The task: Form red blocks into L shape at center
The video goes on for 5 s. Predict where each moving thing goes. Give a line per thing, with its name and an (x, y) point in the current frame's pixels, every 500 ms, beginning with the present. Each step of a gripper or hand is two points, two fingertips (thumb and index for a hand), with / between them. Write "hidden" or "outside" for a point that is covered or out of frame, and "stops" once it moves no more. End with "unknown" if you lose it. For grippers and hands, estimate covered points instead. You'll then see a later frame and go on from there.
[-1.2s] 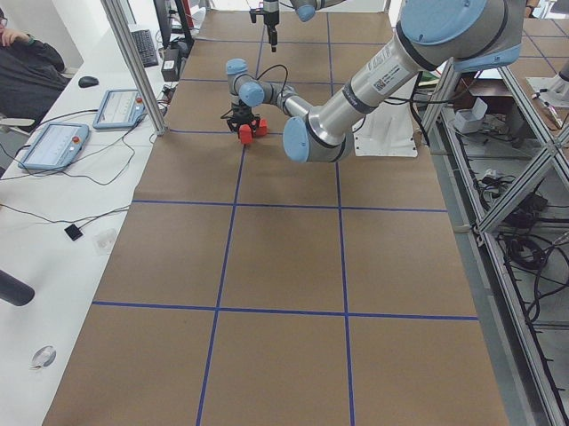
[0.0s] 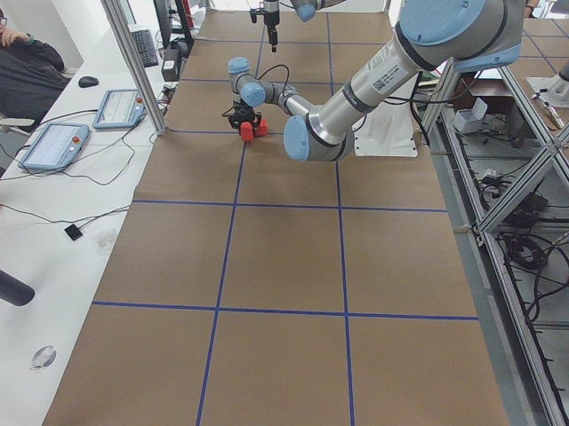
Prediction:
hand on the right: outside outside outside outside outside outside outside outside outside (32, 42)/(44, 51) (33, 61)/(42, 72)
robot's left gripper: (253, 134)/(242, 135) (255, 135)/(244, 135) (255, 135)/(244, 135) (255, 135)/(244, 136) (255, 134)/(244, 135) (259, 131)/(240, 133) (259, 131)/(240, 132) (260, 130)/(240, 133) (263, 128)/(244, 131) (256, 132)/(237, 130) (240, 145)/(226, 135)
robot's right gripper: (275, 52)/(272, 44) (275, 52)/(272, 44) (275, 52)/(272, 44) (275, 52)/(272, 44) (275, 52)/(272, 44) (275, 52)/(272, 44) (275, 52)/(272, 44) (275, 52)/(272, 44) (275, 52)/(272, 44) (274, 51)/(271, 43) (269, 42)/(267, 34)

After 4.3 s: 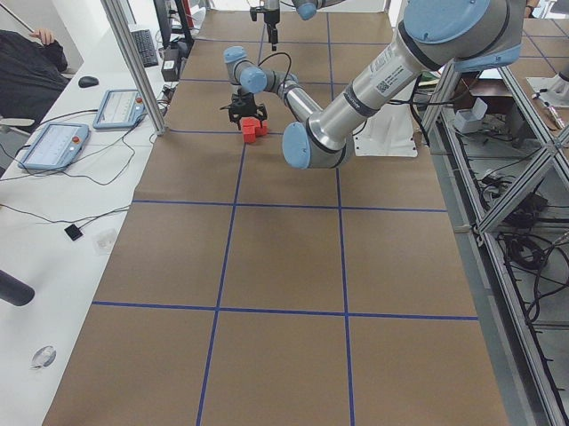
hand on the right: (32, 35)/(44, 43) (33, 54)/(42, 64) (34, 73)/(41, 85) (35, 86)/(40, 100) stops
robot's left gripper: (260, 129)/(240, 130) (247, 140)/(229, 132) (232, 164)/(225, 149) (214, 211)/(221, 192) (207, 253)/(222, 231) (221, 292)/(237, 264) (231, 312)/(245, 282) (231, 307)/(243, 276) stops
robot's right gripper: (275, 51)/(271, 44) (272, 47)/(269, 39) (267, 40)/(266, 32) (265, 35)/(264, 26) (267, 21)/(268, 14) (275, 9)/(276, 3) (284, 5)/outside (288, 4)/outside stops

